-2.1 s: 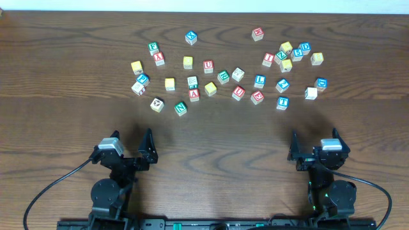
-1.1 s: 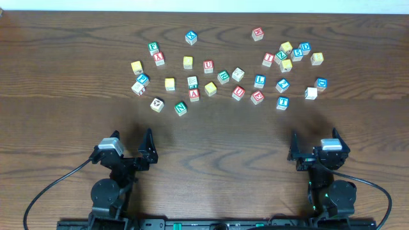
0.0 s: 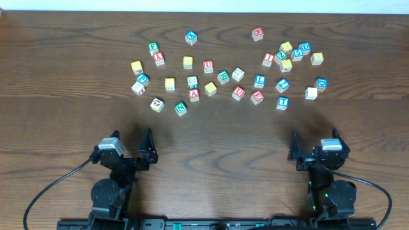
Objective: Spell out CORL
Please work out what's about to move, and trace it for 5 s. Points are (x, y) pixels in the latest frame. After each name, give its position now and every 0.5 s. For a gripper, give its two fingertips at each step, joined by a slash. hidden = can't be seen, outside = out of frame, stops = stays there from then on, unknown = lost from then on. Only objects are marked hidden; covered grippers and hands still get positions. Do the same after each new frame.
robot's left gripper: (118, 132)/(149, 130) (118, 132)/(149, 130) (120, 131)/(151, 131) (122, 95)/(157, 95) (131, 68)/(165, 69) (133, 70)/(166, 72) (147, 82)/(177, 84) (155, 77)/(183, 80) (157, 81)/(183, 84) (160, 81)/(181, 83) (160, 81)/(181, 83)

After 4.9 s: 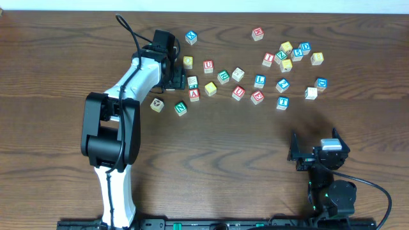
robot's left gripper: (160, 81)/(181, 83) (160, 82)/(180, 84) (162, 84)/(178, 86) (167, 83)/(173, 84) (166, 78)/(172, 79) (156, 80)/(164, 80) (179, 119)/(187, 120) (186, 134)/(193, 135) (184, 139)/(191, 139) (180, 138)/(195, 139) (179, 125)/(203, 128)

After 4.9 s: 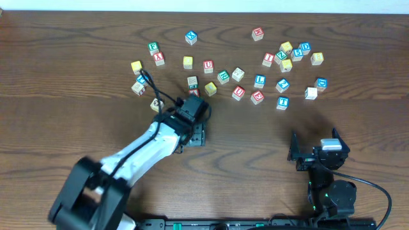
robot's left gripper: (177, 134)/(198, 136) (181, 92)/(214, 96) (199, 70)/(229, 67) (199, 84)/(226, 75) (201, 85)/(222, 75) (199, 94)/(219, 84) (202, 94)/(217, 86) (202, 94)/(217, 86) (201, 95)/(217, 87) (204, 93)/(214, 88) (206, 92)/(211, 89)

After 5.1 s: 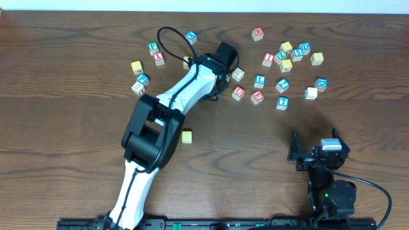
robot's left gripper: (206, 91)/(211, 89) (196, 91)/(204, 90) (213, 126)/(220, 128) (209, 134)/(216, 135) (200, 133)/(207, 134) (201, 133)/(208, 133) (198, 139)/(205, 139) (197, 140)/(204, 140) (195, 140)/(207, 140) stops

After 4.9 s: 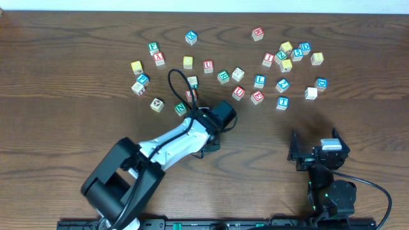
robot's left gripper: (195, 144)/(207, 144) (198, 135)/(211, 135) (192, 129)/(215, 130) (196, 108)/(219, 113) (202, 70)/(226, 80) (209, 73)/(226, 89) (216, 59)/(231, 79) (216, 65)/(230, 85) (216, 65)/(230, 85) (213, 64)/(228, 84) (221, 64)/(234, 85)

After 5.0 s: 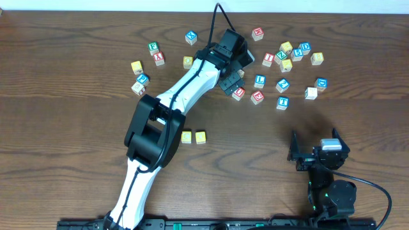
robot's left gripper: (221, 64)/(234, 85) (221, 64)/(234, 85) (220, 64)/(234, 85) (221, 64)/(235, 85) (218, 67)/(232, 87) (220, 68)/(233, 86) (219, 71)/(232, 89) (222, 76)/(228, 84) (224, 78)/(228, 83) (225, 68)/(230, 73) (215, 66)/(223, 69)

